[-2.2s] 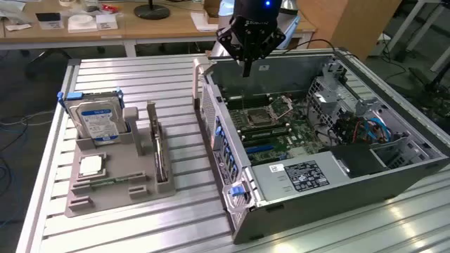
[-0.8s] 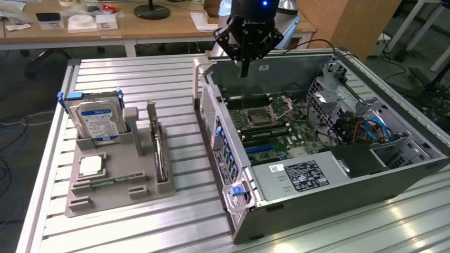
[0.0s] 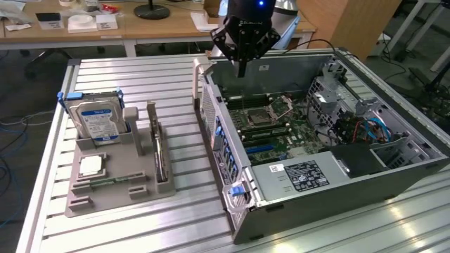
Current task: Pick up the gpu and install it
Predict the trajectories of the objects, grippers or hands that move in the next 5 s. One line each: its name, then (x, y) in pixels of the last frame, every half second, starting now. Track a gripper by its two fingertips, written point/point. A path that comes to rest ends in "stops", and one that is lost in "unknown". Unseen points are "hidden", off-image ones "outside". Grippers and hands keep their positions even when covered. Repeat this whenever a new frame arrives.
black two-finger gripper: (239, 77)/(243, 77) (236, 77)/(240, 77) (234, 77)/(237, 77) (232, 78)/(236, 78) (230, 78)/(234, 78) (228, 78)/(232, 78) (226, 78)/(230, 78) (224, 79)/(227, 79) (222, 79)/(225, 79) (219, 79)/(223, 79) (217, 79)/(220, 79)

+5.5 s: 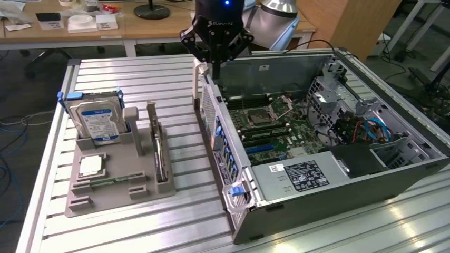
black two-finger gripper: (214, 79)/(218, 79) (211, 79)/(215, 79) (208, 79)/(212, 79) (205, 80)/(209, 80) (202, 80)/(206, 80) (200, 81)/(204, 81) (197, 82)/(201, 82) (193, 83)/(197, 83) (189, 84)/(193, 84) (186, 86)/(189, 86) (181, 88)/(184, 88)

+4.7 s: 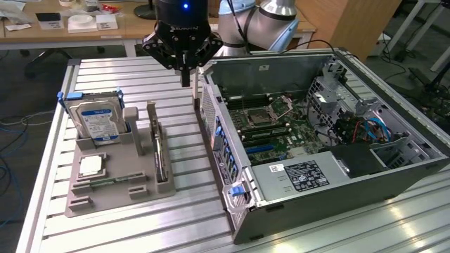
black two-finger gripper: (184, 86)/(188, 86) (179, 89)/(182, 89) (172, 90)/(176, 90) (165, 91)/(169, 91) (159, 92)/(163, 92) (152, 93)/(156, 92) (146, 93)/(150, 93) (144, 93)/(148, 92) (141, 93)/(146, 93) stops

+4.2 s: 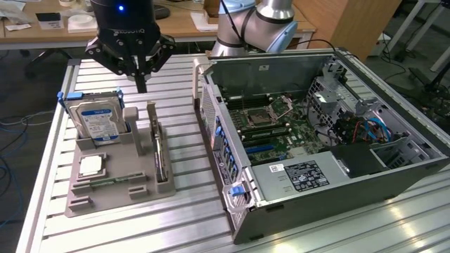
black two-finger gripper: (140, 93)/(145, 93) (139, 93)/(144, 93) (139, 93)/(143, 93) (139, 93)/(143, 93) (136, 93)/(146, 92) (133, 94)/(149, 92) (129, 94)/(153, 92) (128, 97)/(155, 94) (128, 101)/(155, 98) (129, 105)/(156, 102) (129, 109)/(156, 105)

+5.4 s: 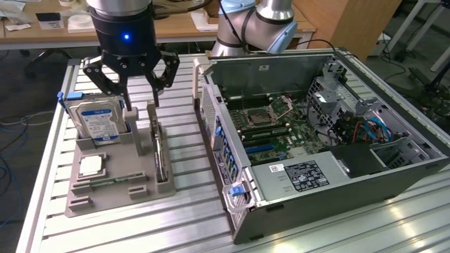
black two-finger gripper: (130, 111)/(156, 107) (130, 114)/(157, 110) (129, 116)/(159, 112) (130, 120)/(160, 116) (130, 125)/(161, 120) (132, 130)/(162, 125) (133, 134)/(163, 128) (135, 137)/(164, 131) (137, 140)/(165, 134) (138, 142)/(167, 137) (140, 145)/(168, 140)

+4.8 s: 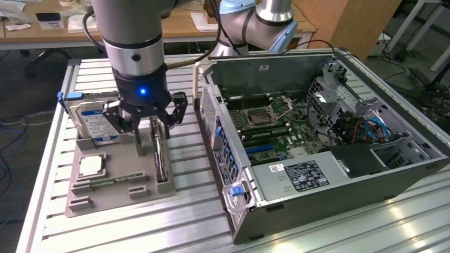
black two-finger gripper: (139, 144)/(167, 139) (140, 146)/(168, 141) (141, 148)/(168, 143) (142, 150)/(169, 145) (143, 152)/(169, 147) (143, 154)/(169, 149) (144, 156)/(169, 151) (145, 158)/(169, 153) stops

